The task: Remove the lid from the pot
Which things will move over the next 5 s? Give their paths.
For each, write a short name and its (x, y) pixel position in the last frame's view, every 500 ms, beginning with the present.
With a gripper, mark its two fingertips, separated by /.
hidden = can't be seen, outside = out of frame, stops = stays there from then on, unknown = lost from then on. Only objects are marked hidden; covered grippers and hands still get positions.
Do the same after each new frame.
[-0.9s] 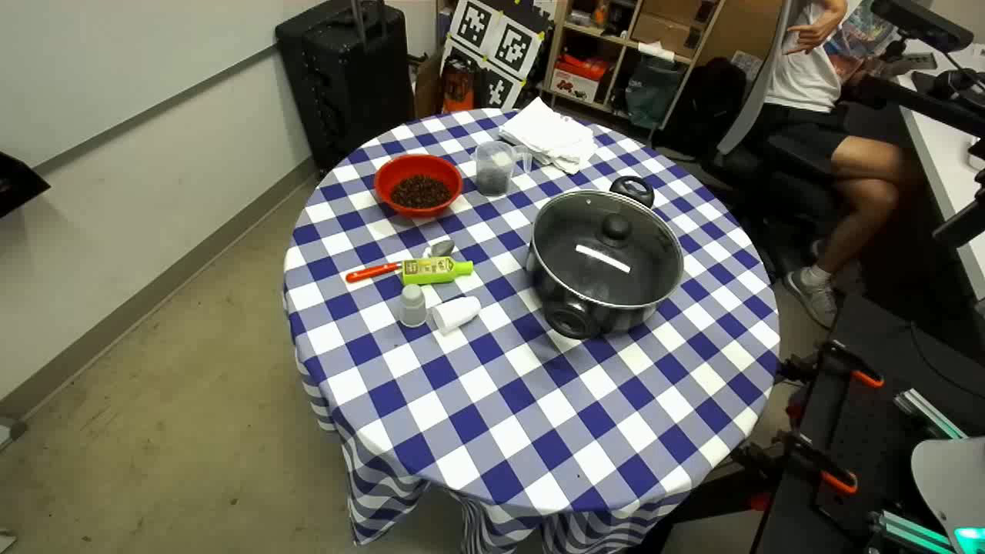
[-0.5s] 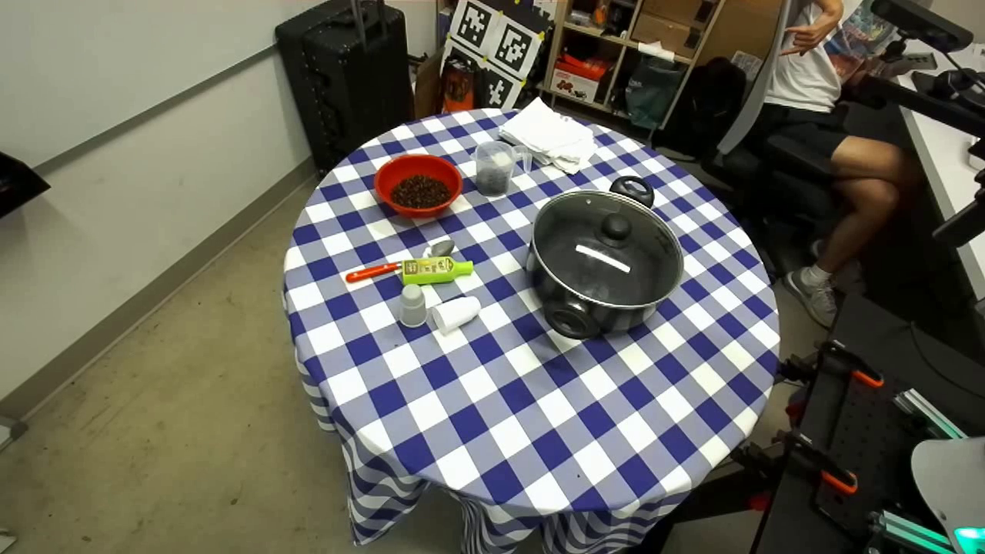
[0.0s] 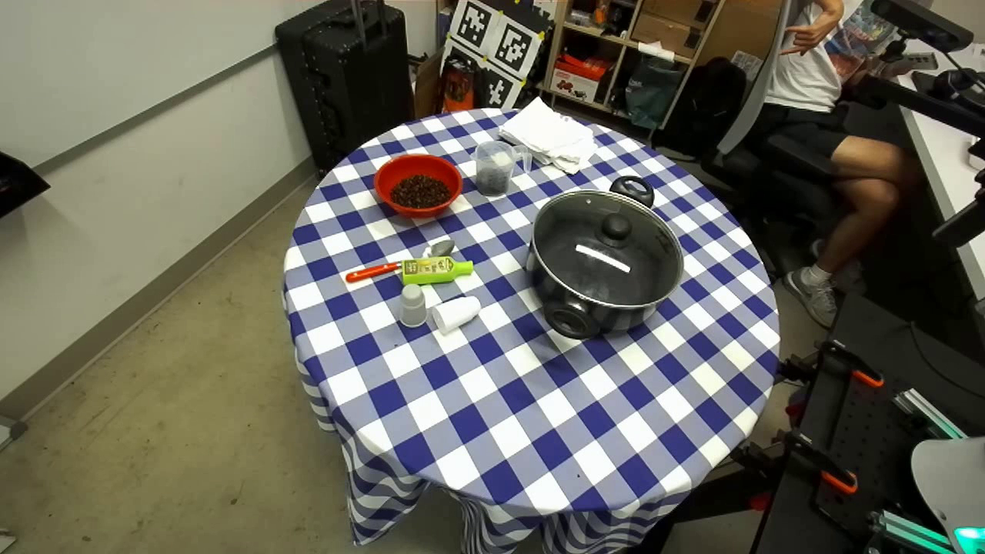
glass pot lid with black knob: (608, 248) (608, 248) (608, 248) (608, 248) (608, 248) (608, 248) (608, 247) (609, 247) (619, 243) (686, 223) (748, 207)
gripper: (943, 239)/(981, 306) (935, 234)/(967, 298) (821, 221)/(823, 271) (716, 215)/(707, 263) (644, 188)/(630, 231) (626, 202)/(610, 238) (627, 214)/(610, 245) (625, 223)/(615, 239) (625, 214)/(616, 231) (695, 155)/(687, 172) (770, 184)/(761, 198)

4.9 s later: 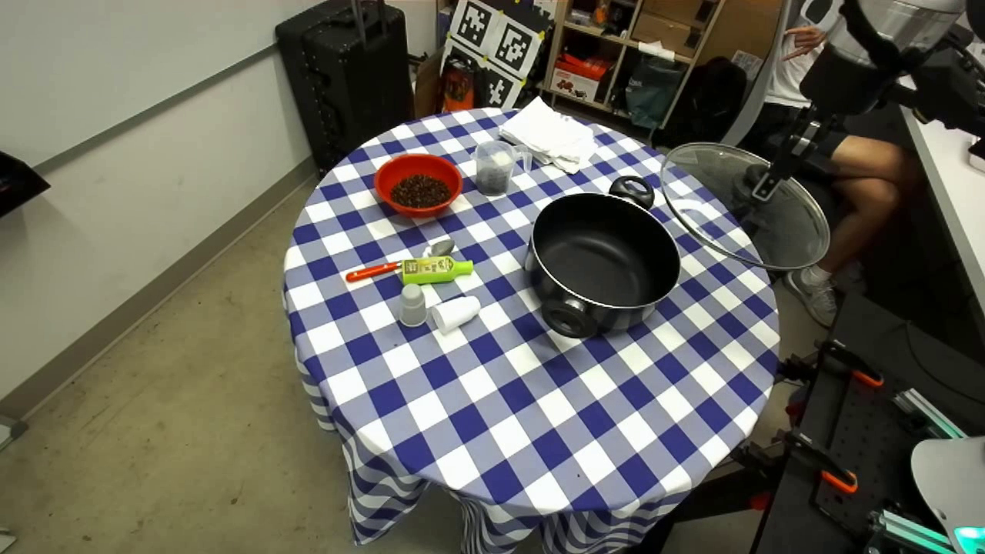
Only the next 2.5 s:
glass pot lid with black knob: (745, 205) (763, 224) (731, 231) (705, 237) (693, 239) (685, 240)
gripper: (766, 179)/(757, 194) (786, 203)/(774, 213) (751, 218)/(738, 225) (724, 223)/(710, 229) (713, 223)/(700, 228) (701, 224)/(681, 234)

